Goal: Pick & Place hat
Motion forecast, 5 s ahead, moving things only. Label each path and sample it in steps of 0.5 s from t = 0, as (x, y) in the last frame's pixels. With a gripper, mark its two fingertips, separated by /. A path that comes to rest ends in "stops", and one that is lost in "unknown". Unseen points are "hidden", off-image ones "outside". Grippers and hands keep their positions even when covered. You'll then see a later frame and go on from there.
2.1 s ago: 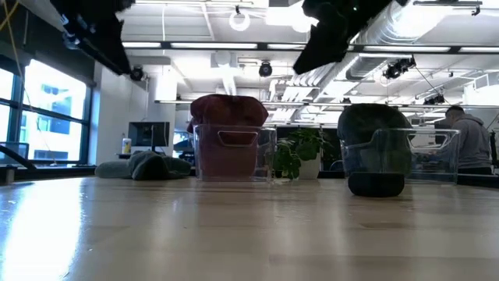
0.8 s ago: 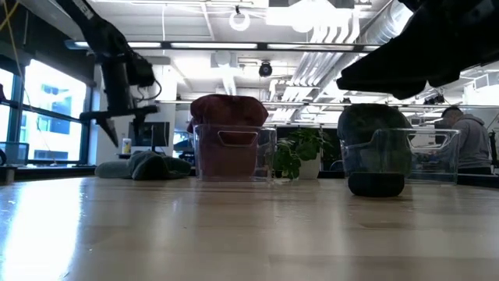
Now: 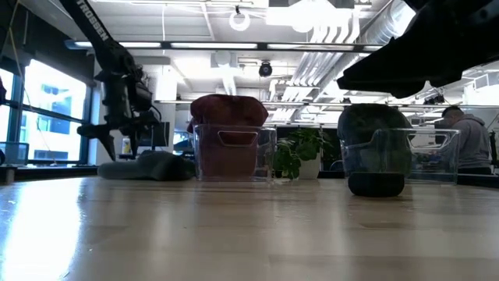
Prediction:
green baseball cap: (148, 167) (148, 167) (141, 167) (153, 166) (150, 167) (152, 167) (162, 164) (173, 162) (175, 152) (173, 127) (184, 49)
maroon cap: (228, 136) (228, 136) (228, 136) (229, 136) (230, 136) (231, 136) (236, 136) (241, 137) stops
clear plastic bin: (235, 153) (235, 153) (235, 153) (235, 153) (238, 154) (239, 154) (244, 154) (249, 154) stops
robot's left gripper: (113, 158)/(132, 154) (102, 158)/(122, 159) (89, 158)/(110, 160) (101, 163)/(122, 158) (85, 140)/(104, 136) (80, 176)/(102, 171) (95, 167)/(111, 166) (122, 156)/(137, 152) (146, 128)/(155, 124) (149, 102)/(150, 102) (146, 10)/(146, 10)
robot's right gripper: (345, 77)/(339, 84) (345, 77)/(339, 84) (350, 76)/(341, 84) (350, 75)/(341, 83) (350, 76)/(341, 84) (351, 73)/(342, 82) (352, 73)/(342, 82) (352, 73)/(342, 82) (351, 73)/(341, 82) (349, 72)/(340, 81) (335, 50)/(327, 59)

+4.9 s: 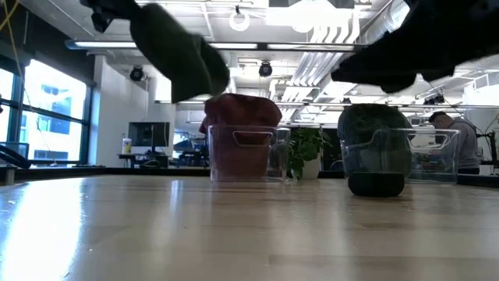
green baseball cap: (182, 55) (191, 23) (209, 4) (234, 4) (249, 3) (261, 3) (262, 4) (263, 5) (264, 5) (264, 5) (259, 13)
robot's left gripper: (149, 22)/(149, 22) outside outside outside outside outside outside outside outside outside outside
robot's right gripper: (342, 68)/(333, 76) (301, 56)/(308, 61) outside outside outside outside outside outside outside outside outside

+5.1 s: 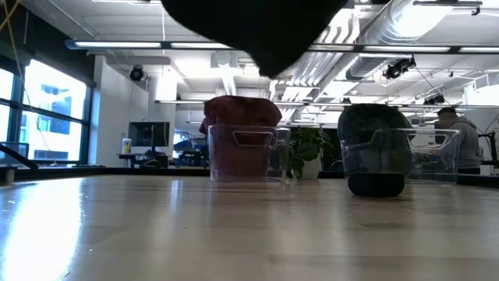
green baseball cap: (257, 16) (355, 61) (416, 90) (360, 83) (354, 91) (362, 94) (371, 94) (398, 99) (388, 99) (423, 109) (397, 122)
robot's left gripper: outside (146, 79)/(136, 81) (149, 75)/(138, 76) (150, 74)/(139, 74) (148, 75)/(135, 75) (145, 78)/(131, 77) (148, 76)/(137, 76) (162, 60)/(154, 63) (167, 52)/(160, 57) stops
robot's right gripper: outside outside (384, 64)/(384, 64) (346, 54)/(345, 53) (360, 66)/(360, 66) (361, 67)/(361, 67) (370, 59)/(370, 59) (403, 83)/(403, 83) (388, 68)/(388, 68) (411, 81)/(411, 81) (388, 91)/(388, 91)

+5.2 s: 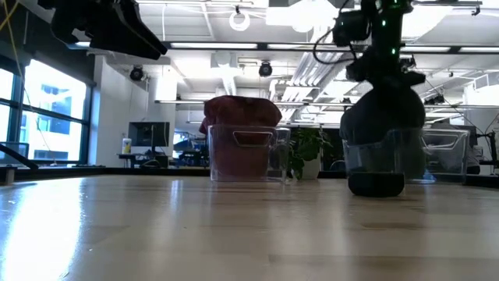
green baseball cap: (387, 126) (383, 130) (380, 133) stops
robot's left gripper: (167, 52)/(160, 57) (167, 52)/(160, 57) (167, 52)/(160, 57) (167, 52)/(160, 57) (167, 52)/(160, 56) (164, 55)/(157, 56) (155, 113)/(154, 115) (178, 130)/(182, 129) (198, 154)/(199, 154) (210, 146)/(210, 146) (195, 141)/(195, 141)
robot's right gripper: (384, 105)/(384, 105) (364, 114)/(363, 114) (371, 115)/(363, 107) (385, 93)/(382, 90) (393, 142)/(393, 142) (381, 129)/(381, 129) (390, 143)/(390, 143) (364, 111)/(364, 111) (348, 52)/(348, 52) (363, 6)/(363, 7) (366, 42)/(366, 42)

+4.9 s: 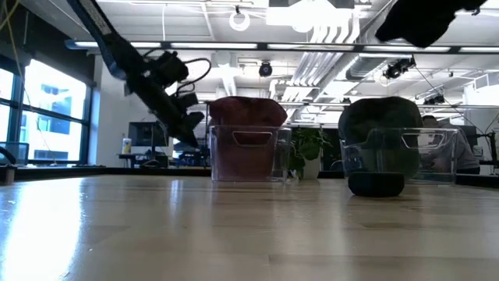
robot's left gripper: (197, 147)/(197, 147) (193, 81)/(193, 81) (141, 50)/(141, 50) (128, 57)/(128, 57) (134, 84)/(134, 84) (130, 77)/(130, 77) (129, 78)/(129, 78) (130, 79)/(130, 79) (130, 79)/(130, 79) (131, 76)/(131, 76) (127, 71)/(127, 71)
robot's right gripper: (375, 36)/(375, 36) (331, 29)/(331, 29) (354, 37)/(354, 37) (373, 33)/(373, 33) (375, 36)/(375, 36) (377, 39)/(377, 39) (380, 59)/(380, 59) (387, 63)/(387, 63) stops

